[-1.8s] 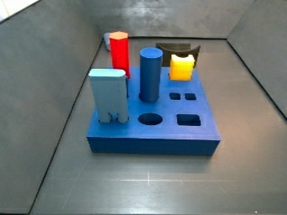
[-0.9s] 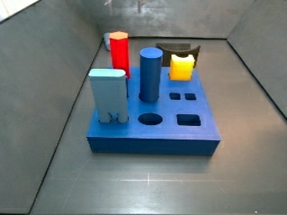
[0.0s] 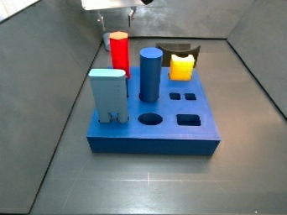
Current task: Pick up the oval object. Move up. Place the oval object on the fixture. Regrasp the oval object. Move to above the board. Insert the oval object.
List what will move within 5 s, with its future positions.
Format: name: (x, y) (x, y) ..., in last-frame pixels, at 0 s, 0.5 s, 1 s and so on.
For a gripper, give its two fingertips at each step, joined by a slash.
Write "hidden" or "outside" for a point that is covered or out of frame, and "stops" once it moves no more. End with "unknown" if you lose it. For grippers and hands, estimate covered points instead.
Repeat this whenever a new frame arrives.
light blue oval peg: (109, 42) (109, 42) (109, 42) (109, 42) (109, 42) (109, 42) hidden hidden (130, 39) (129, 41) (129, 32)
gripper: (130, 27)/(107, 30) (130, 32)/(108, 35) (124, 28)/(103, 31) (127, 29)/(107, 31) (125, 34)/(104, 36) (123, 36)/(102, 38) (132, 41)/(112, 43) (133, 42)/(124, 43) (133, 40)/(124, 41) (133, 41)/(124, 42) (134, 32)/(124, 33)

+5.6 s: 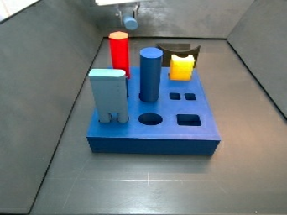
light blue oval peg: (130, 22) (129, 11) hidden hidden hidden hidden hidden hidden hidden (179, 12) (178, 31)
gripper: (134, 22)/(125, 24) (134, 13)/(124, 14) (134, 2)/(123, 3) outside outside outside outside (176, 2)/(163, 2) (184, 3)/(171, 2) (184, 23)/(171, 23) (183, 42)/(171, 42)

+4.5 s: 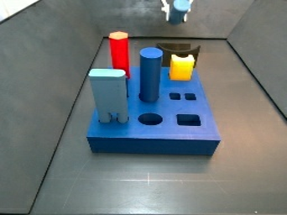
light blue oval peg: (179, 12) (178, 31) (175, 52) stops
gripper: (184, 23)/(171, 23) (183, 42)/(171, 42) (187, 54)/(166, 54) (192, 41)/(167, 41) (196, 23)/(168, 23) (201, 11)/(171, 9) (206, 2)/outside (204, 2)/outside outside outside outside

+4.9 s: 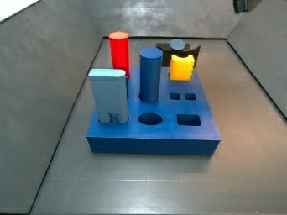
light blue oval peg: (175, 52) (175, 52) (175, 52) (175, 52) (176, 44) (179, 25) (180, 7) hidden hidden hidden hidden
gripper: outside (197, 3)/(167, 1) (192, 27)/(164, 26) (189, 43)/(163, 44) (183, 46)/(172, 46) (187, 26)/(174, 27) (190, 2)/(176, 3) outside outside outside outside

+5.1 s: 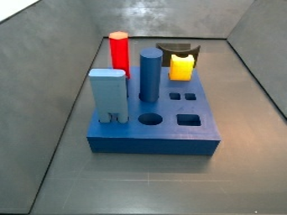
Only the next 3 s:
light blue oval peg: hidden hidden hidden hidden (167, 52) (152, 91) (152, 101)
gripper: outside outside outside outside (186, 54)/(161, 53) (165, 88)/(142, 88) (162, 106)/(141, 106)

